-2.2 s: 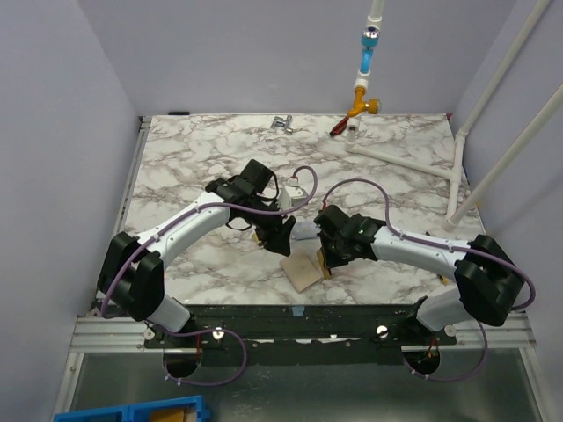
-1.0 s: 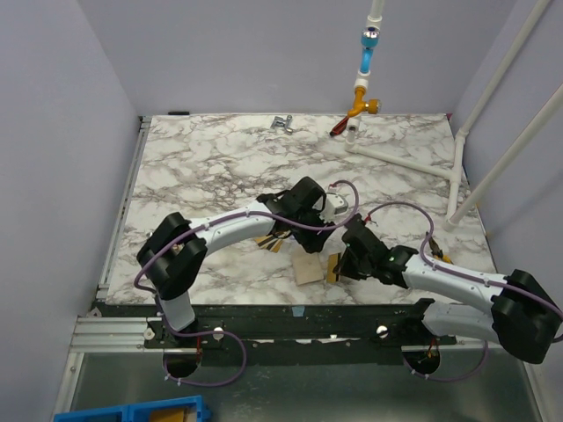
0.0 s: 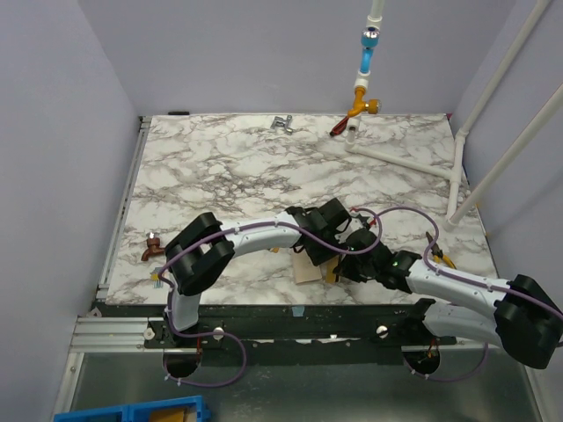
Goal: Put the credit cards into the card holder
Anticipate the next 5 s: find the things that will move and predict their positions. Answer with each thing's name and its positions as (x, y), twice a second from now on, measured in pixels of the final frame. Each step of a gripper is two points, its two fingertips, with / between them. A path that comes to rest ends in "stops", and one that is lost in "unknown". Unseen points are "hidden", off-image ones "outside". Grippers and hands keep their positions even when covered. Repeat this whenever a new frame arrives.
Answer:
gold credit card with black stripe: (333, 269) (333, 269) (333, 269) (333, 269) (333, 269) (333, 269) (334, 269) (335, 269) (337, 269) (329, 272) (322, 276)
robot's left gripper: (313, 244)/(321, 259) (306, 239)/(313, 255) (289, 244)/(296, 260) (312, 239)/(328, 263) (302, 236)/(316, 262) (292, 229)/(305, 257) (266, 241)/(281, 267) (271, 250)/(285, 264) (282, 261)/(283, 262) stops
robot's right gripper: (337, 271)/(337, 271) (337, 271)/(337, 271) (337, 271)/(337, 271) (337, 271)/(337, 271) (337, 271)/(337, 271) (337, 271)/(337, 271) (337, 271)/(337, 271) (337, 271)/(337, 271) (338, 270)/(338, 270) (327, 267)/(327, 267) (322, 278)/(322, 278)

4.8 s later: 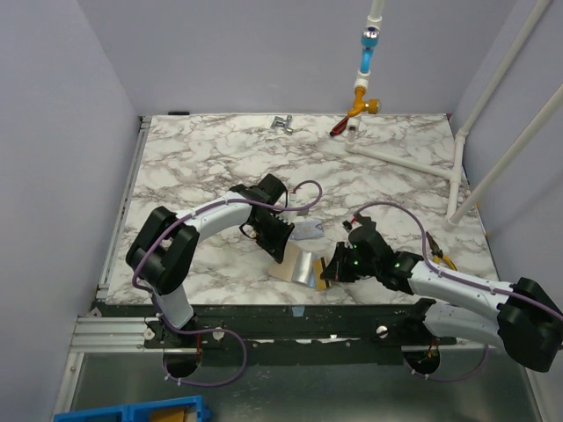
gold credit card with black stripe: (322, 274) (321, 279) (318, 277) (307, 270) (298, 267) (295, 267) (293, 265) (292, 265) (292, 264) (295, 264) (317, 281)
robot's left gripper: (281, 261)/(282, 261) (280, 261)/(281, 262) (282, 258)/(284, 260) (281, 254)/(283, 255) (282, 254)/(284, 256) (279, 253)/(284, 255) (275, 250)/(281, 253) (278, 252)/(285, 256) (272, 260)/(277, 264) stops
robot's right gripper: (322, 276)/(322, 276) (323, 282)/(323, 282) (318, 280)/(318, 280) (309, 274)/(309, 274) (299, 272)/(299, 272) (295, 269)/(295, 269) (294, 269)/(294, 269) (292, 267)/(292, 267) (291, 267)/(291, 267) (296, 266)/(296, 266) (322, 287)/(322, 287)

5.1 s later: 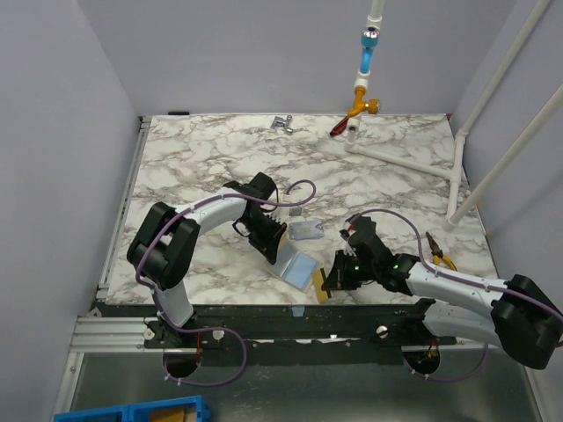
gold credit card with black stripe: (322, 285) (320, 286) (319, 285) (318, 284) (315, 281) (314, 279) (313, 275) (316, 272) (312, 265) (299, 263) (293, 269)
robot's left gripper: (275, 262)/(275, 262) (275, 262)/(275, 262) (275, 262)/(275, 263) (275, 262)/(275, 263) (275, 262)/(275, 263) (275, 262)/(275, 263) (275, 262)/(275, 263) (275, 262)/(276, 262) (275, 261)/(276, 262) (271, 257)/(277, 261) (266, 250)/(272, 253)
robot's right gripper: (323, 287)/(323, 287) (322, 287)/(322, 287) (322, 287)/(322, 287) (320, 285)/(320, 285) (316, 283)/(316, 283) (316, 282)/(316, 282) (310, 274)/(310, 274) (313, 277)/(313, 277) (318, 260)/(318, 260) (299, 268)/(299, 268) (292, 271)/(292, 271)

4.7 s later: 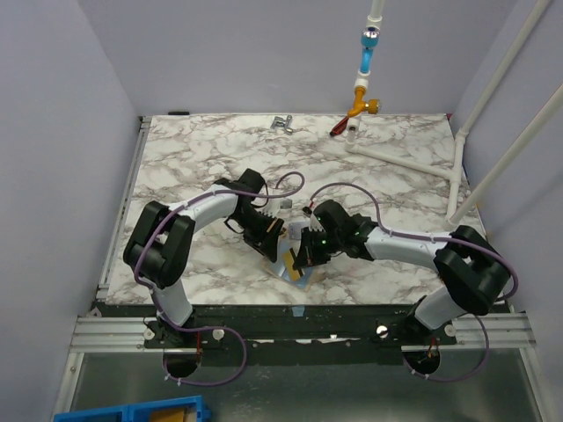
gold credit card with black stripe: (293, 265) (293, 273) (304, 277) (303, 270) (299, 262) stops
robot's left gripper: (268, 256)/(276, 260) (271, 251)/(272, 252) (272, 264)/(272, 264) (272, 255)/(273, 256) (261, 213)/(273, 232) (251, 199)/(268, 225) (278, 235)/(274, 266) (280, 249)/(269, 269) (280, 270)/(276, 277) (281, 266)/(274, 279) (278, 274)/(272, 282)
robot's right gripper: (294, 267)/(294, 267) (295, 276)/(295, 276) (308, 280)/(308, 280) (304, 270)/(304, 270) (300, 265)/(300, 265) (299, 262)/(299, 262) (296, 263)/(296, 263) (297, 264)/(297, 264) (307, 262)/(307, 262) (305, 264)/(305, 264) (302, 262)/(304, 262)

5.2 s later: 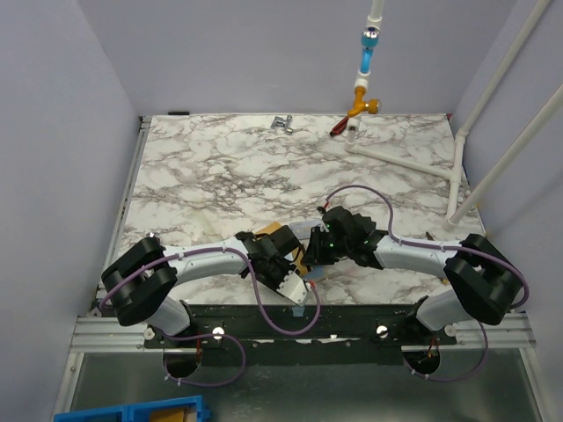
robot's right gripper: (301, 262)/(305, 262) (304, 259)/(308, 259) (307, 257)/(307, 257) (312, 259)/(312, 259) (313, 253)/(313, 253) (312, 256)/(312, 256) (311, 258)/(311, 258) (312, 260)/(312, 260) (306, 260)/(306, 260) (309, 258)/(311, 258) (310, 256)/(310, 256)

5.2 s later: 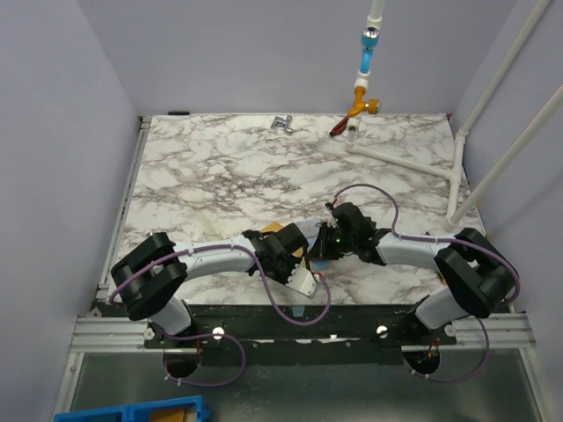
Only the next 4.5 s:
gold credit card with black stripe: (303, 258) (301, 258) hidden hidden hidden hidden (283, 258) stops
robot's left gripper: (279, 271)/(279, 271) (279, 271)/(279, 271) (279, 271)/(279, 271) (279, 270)/(279, 271) (279, 270)/(279, 271) (275, 266)/(274, 267) (277, 253)/(275, 260) (289, 224)/(289, 230) (298, 218)/(298, 224) (293, 207)/(294, 213)
robot's right gripper: (308, 256)/(308, 256) (302, 256)/(302, 256) (311, 249)/(311, 249) (305, 252)/(305, 252) (298, 256)/(298, 256) (299, 262)/(299, 262) (302, 231)/(308, 232) (304, 217)/(322, 218) (314, 220)/(327, 222) (318, 222)/(329, 225)

